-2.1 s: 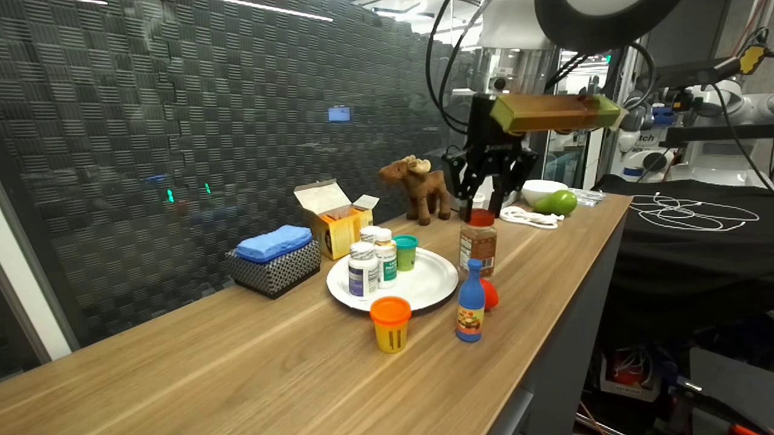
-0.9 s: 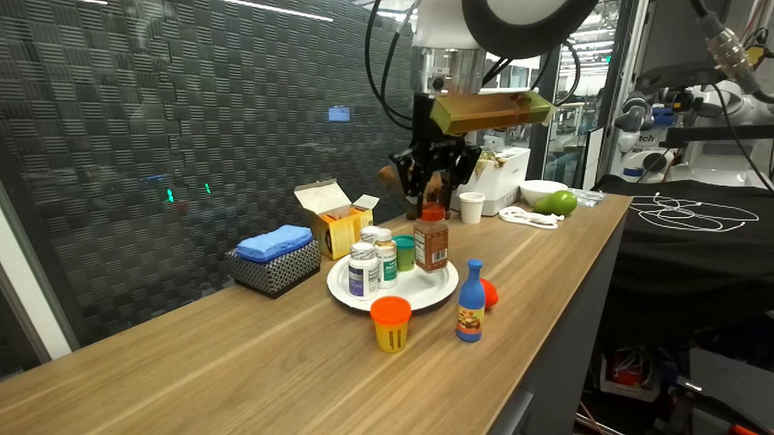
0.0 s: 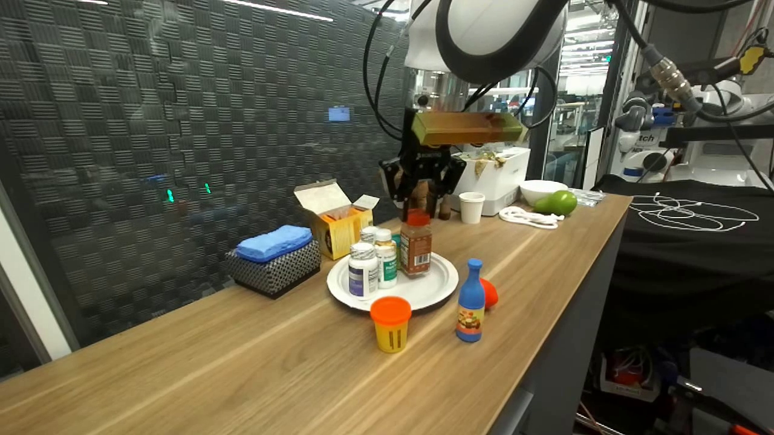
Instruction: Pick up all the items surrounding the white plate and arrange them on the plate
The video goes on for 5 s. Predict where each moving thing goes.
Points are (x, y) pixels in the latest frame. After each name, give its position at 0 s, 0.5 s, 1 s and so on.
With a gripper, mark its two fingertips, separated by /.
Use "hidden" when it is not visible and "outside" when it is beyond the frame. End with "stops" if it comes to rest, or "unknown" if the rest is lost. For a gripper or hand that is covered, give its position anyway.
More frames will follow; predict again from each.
yellow tub with orange lid: (391, 324) (391, 324) (391, 324) (391, 324) (391, 324) (391, 324) (391, 324) (391, 324) (392, 323) (383, 309) (383, 281)
gripper: (427, 217)/(404, 220) (421, 224)/(397, 227) (421, 221)/(398, 225) (422, 216)/(384, 224) (426, 173)/(377, 182) (416, 246)/(359, 262) (419, 296)/(365, 326) (420, 290)/(372, 322) (414, 301)/(376, 328) (399, 299)/(370, 317) (396, 262)/(367, 277)

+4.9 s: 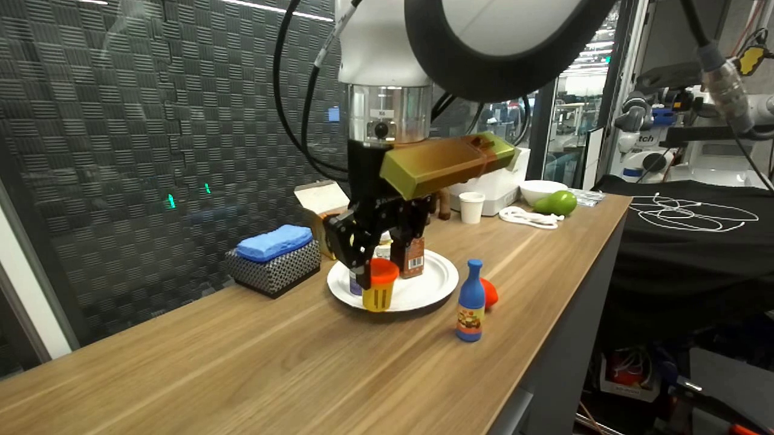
yellow tub with orange lid: (379, 285) (394, 272) (402, 278) (401, 280) stops
gripper: (394, 271)/(364, 286) (407, 258)/(381, 273) (414, 265)/(389, 280) (414, 268)/(389, 283) (413, 270)/(387, 285) (420, 256)/(375, 282) (443, 223)/(394, 246) (501, 229)/(447, 246) (515, 252)/(459, 263) (513, 271)/(459, 283) (511, 280)/(459, 293)

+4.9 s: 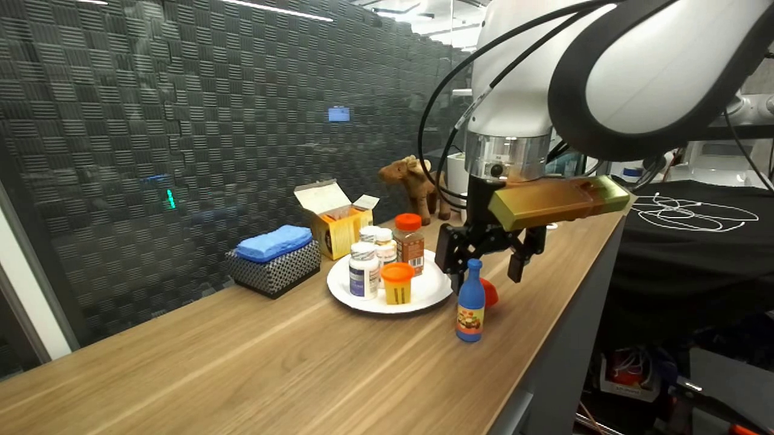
red toy fruit: (483, 294) (481, 292) (473, 286) (473, 287) (475, 288) (476, 287) (481, 284) (480, 277) (479, 269) (447, 234) (427, 236)
gripper: (510, 280)/(458, 293) (501, 290)/(471, 298) (488, 295)/(485, 296) (497, 296)/(479, 301) (505, 284)/(460, 298) (506, 273)/(459, 286) (501, 278)/(467, 286) (499, 290)/(467, 296) (492, 279)/(466, 284) (461, 237)/(434, 241) (432, 260)/(404, 265)

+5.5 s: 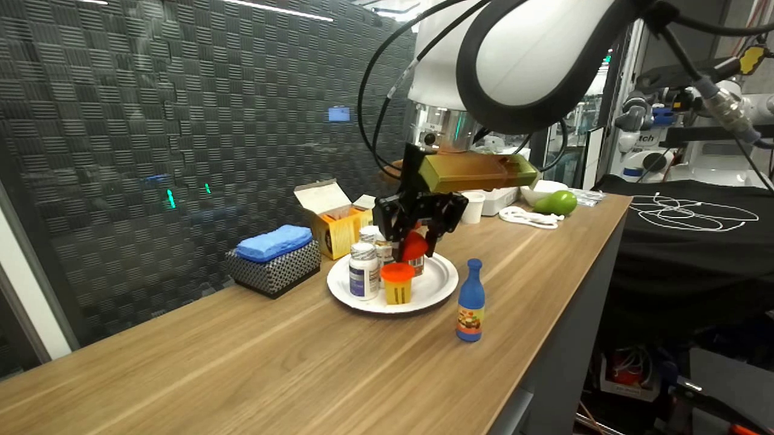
red toy fruit: (412, 247) (411, 240) (416, 250) (422, 262) (427, 272) stops
blue toy bottle: (470, 303) (470, 303) (470, 303) (470, 303) (470, 303) (470, 303) (470, 303) (470, 303) (471, 303) (472, 294) (468, 274)
gripper: (425, 256)/(398, 261) (422, 247)/(395, 251) (431, 241)/(391, 247) (434, 237)/(386, 243) (462, 216)/(414, 229) (496, 230)/(438, 247) (498, 254)/(437, 272) (489, 259)/(438, 273) (473, 268)/(457, 272) (473, 259)/(461, 262) (473, 239)/(462, 241)

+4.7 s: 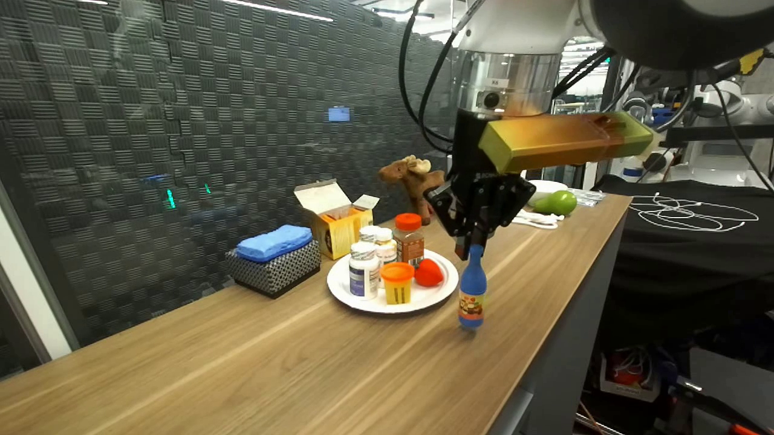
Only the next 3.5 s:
blue toy bottle: (472, 289) (466, 266) (448, 256) (434, 256) (422, 259) stops
gripper: (473, 254)/(462, 257) (469, 233)/(458, 235) (448, 223)/(437, 224) (441, 228)/(430, 229) (425, 229)/(414, 230) (425, 234)/(414, 235) (432, 226)/(411, 229) (457, 184)/(402, 192)

